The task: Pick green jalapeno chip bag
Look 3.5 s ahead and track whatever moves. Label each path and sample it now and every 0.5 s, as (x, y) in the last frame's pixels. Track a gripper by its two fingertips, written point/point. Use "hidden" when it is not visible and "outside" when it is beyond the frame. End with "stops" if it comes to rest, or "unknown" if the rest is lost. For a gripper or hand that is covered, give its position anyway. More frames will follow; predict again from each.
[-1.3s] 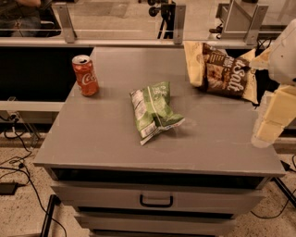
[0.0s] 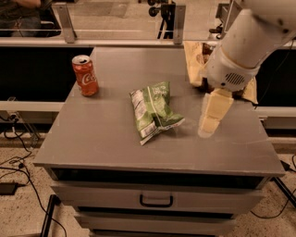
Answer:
green jalapeno chip bag: (154, 112) (154, 112) (154, 112) (153, 111) (151, 108) (153, 104) (157, 95) (161, 88)
robot gripper: (204, 134)/(210, 90) (187, 134)/(193, 92) (170, 135)/(177, 94) (170, 130)/(175, 104) (170, 121)/(172, 115) (171, 113)/(173, 108) (175, 101)/(176, 96) (179, 92)/(179, 87)

